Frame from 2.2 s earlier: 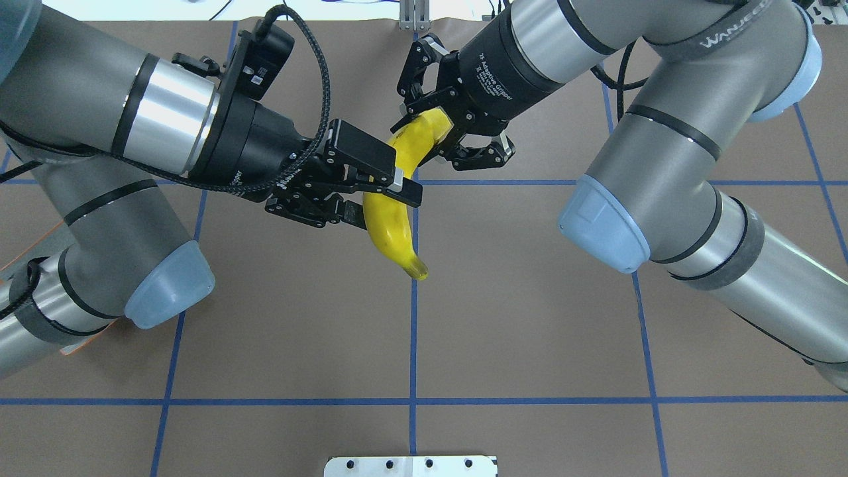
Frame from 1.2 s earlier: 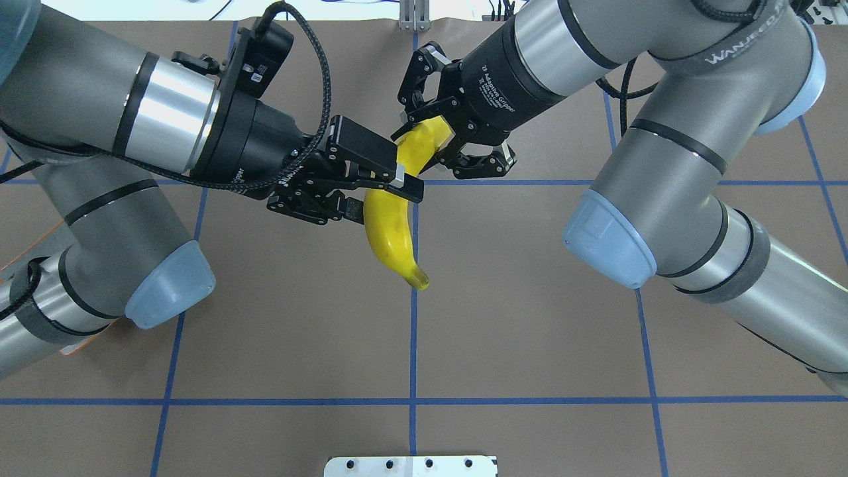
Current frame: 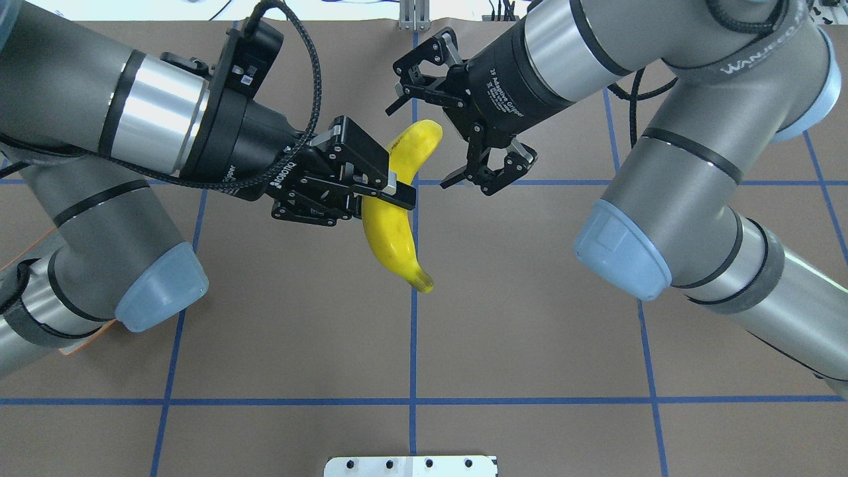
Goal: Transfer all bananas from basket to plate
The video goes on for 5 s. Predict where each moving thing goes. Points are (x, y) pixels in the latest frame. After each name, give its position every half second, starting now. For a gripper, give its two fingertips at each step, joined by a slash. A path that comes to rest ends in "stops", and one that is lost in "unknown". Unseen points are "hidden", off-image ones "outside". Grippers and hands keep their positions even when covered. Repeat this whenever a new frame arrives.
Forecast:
yellow banana: (394, 207) (342, 208) (174, 226) (91, 231) (22, 237) (20, 249) (25, 253) (32, 255) (37, 255) (38, 253) (48, 255)
robot's left gripper: (391, 214)/(412, 199) (324, 225)/(342, 211) (183, 237)/(195, 223) (62, 232)/(73, 217) (22, 249)/(35, 238) (18, 262)/(31, 254) (21, 269)/(34, 262) (27, 276)/(39, 270) (40, 265)/(52, 259) (41, 265)/(53, 259) (50, 268)/(64, 262)
robot's right gripper: (393, 115)/(442, 180) (472, 96)/(513, 160) (540, 90)/(578, 147) (575, 101)/(613, 151) (585, 105)/(623, 153) (585, 105)/(623, 153) (584, 106)/(622, 153) (583, 105)/(621, 153) stops

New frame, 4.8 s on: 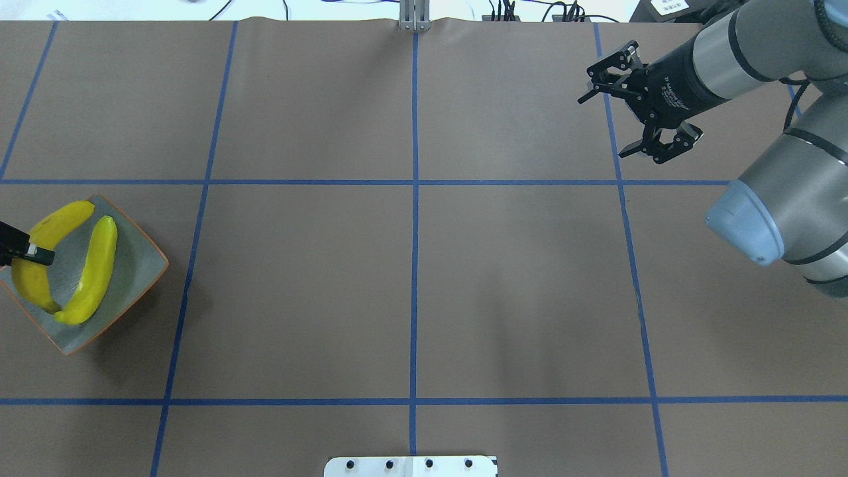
yellow banana: (38, 253) (61, 258) (74, 261) stops
robot's left gripper: (45, 266)/(58, 260) (44, 268)/(65, 260) (32, 259)/(59, 248) (6, 225)/(31, 213) outside/(0, 171) outside outside outside stops
robot's right gripper: (583, 101)/(620, 150) (583, 99)/(619, 149) (582, 98)/(619, 149) (595, 102)/(632, 150) (659, 103)/(704, 138) (765, 130)/(819, 148) outside outside outside outside outside

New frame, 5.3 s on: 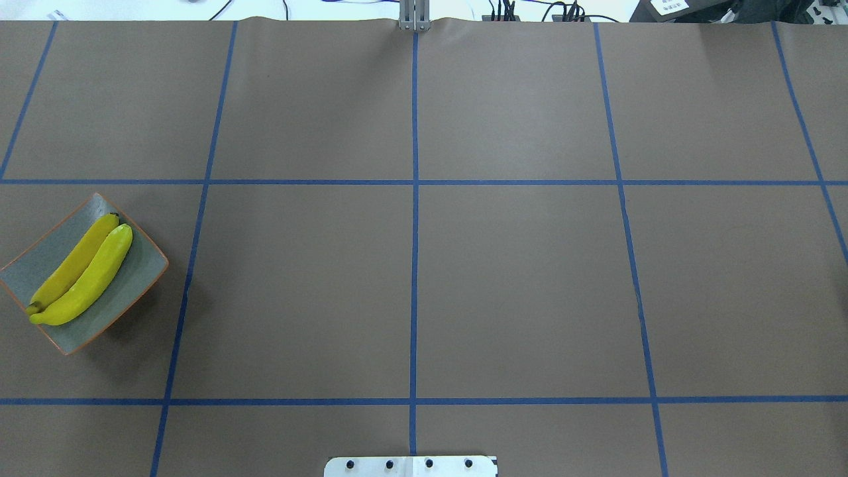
robot's left gripper: outside outside outside outside outside outside outside outside outside (18, 108)/(58, 85) (89, 86)/(131, 57)
robot's right gripper: outside outside outside outside outside outside outside outside outside (845, 130)/outside (714, 149)/(747, 143)

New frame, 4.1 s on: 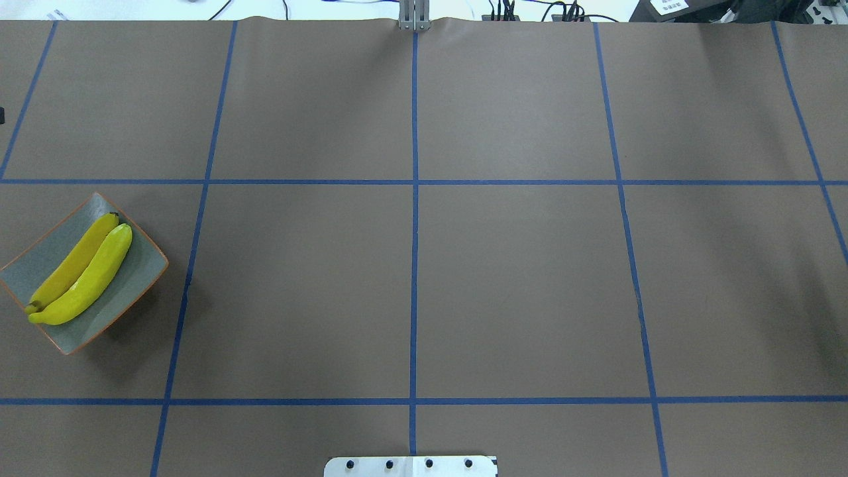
curved yellow banana: hidden hidden hidden (615, 156) (529, 172) (457, 178) (417, 184) (395, 180) (376, 170) (364, 160) (358, 157)
robot's left gripper: outside/(3, 118) (34, 104)/(74, 79) (101, 84)/(143, 55) (150, 82)/(198, 52) (190, 96)/(238, 64) (237, 103)/(282, 61) (287, 111)/(331, 67) (313, 122)/(358, 80) (326, 135)/(372, 93) (336, 144)/(381, 104) (348, 140)/(391, 101)
robot's right gripper: outside (820, 133)/outside (690, 154)/(722, 148) (596, 183)/(628, 178) (522, 194)/(552, 192) (441, 195)/(469, 198) (402, 205)/(431, 210) (377, 197)/(406, 205) (360, 182)/(388, 193) (349, 170)/(377, 183) (343, 168)/(371, 182)

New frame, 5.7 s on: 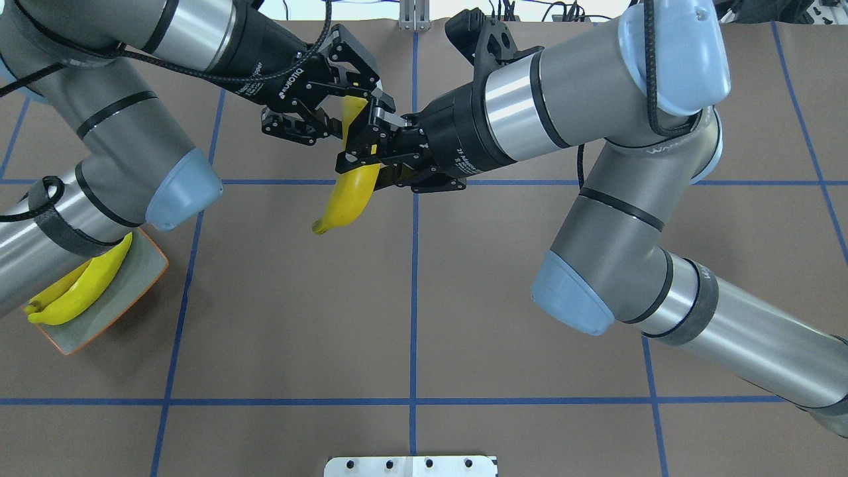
curved yellow banana: (355, 155) (355, 154) (355, 154) (355, 156) (283, 176) (211, 196) (134, 222) (91, 229) (50, 237) (28, 233) (24, 234)
robot's left gripper: (359, 136)/(391, 107) (360, 136)/(390, 109) (367, 133)/(387, 114) (365, 134)/(384, 115) (316, 154)/(334, 136) (220, 175)/(236, 161) (143, 208)/(161, 202) (106, 207)/(128, 206) (62, 218)/(88, 221) (33, 215)/(59, 220) (24, 211)/(51, 216)
robot's right gripper: (340, 167)/(368, 182) (342, 166)/(369, 181) (340, 165)/(368, 181) (333, 153)/(391, 186) (395, 156)/(447, 189) (479, 144)/(523, 177) (535, 137)/(576, 166) (561, 139)/(602, 164) (569, 141)/(610, 166) stops

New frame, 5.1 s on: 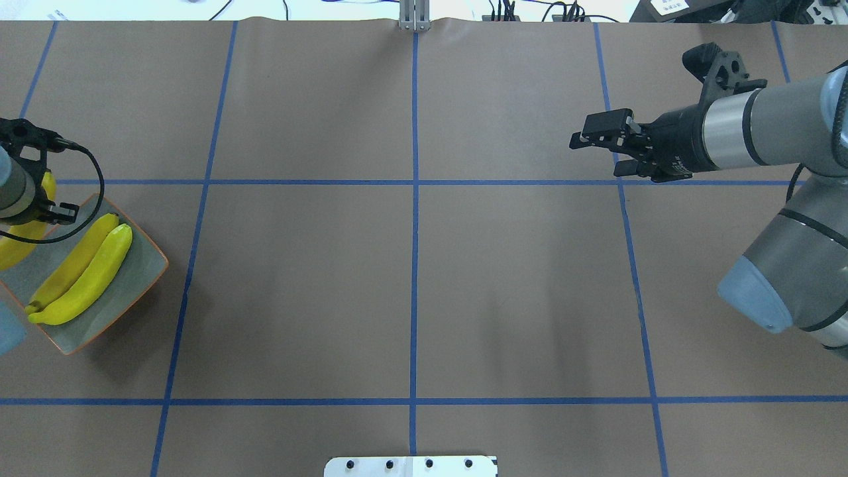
curved yellow banana: (24, 235) (42, 248) (48, 253) (58, 254) stops
robot's left gripper: (25, 211)/(52, 217) (48, 225)/(74, 230) (47, 228)/(74, 233) (32, 220)/(89, 233) (33, 201)/(96, 215) (54, 171)/(119, 182) (52, 164)/(118, 173) stops
robot's right gripper: (573, 143)/(614, 169) (573, 143)/(614, 168) (572, 141)/(613, 167) (571, 139)/(611, 165) (574, 137)/(614, 163) (638, 134)/(679, 159) (759, 155)/(807, 168) outside outside outside outside

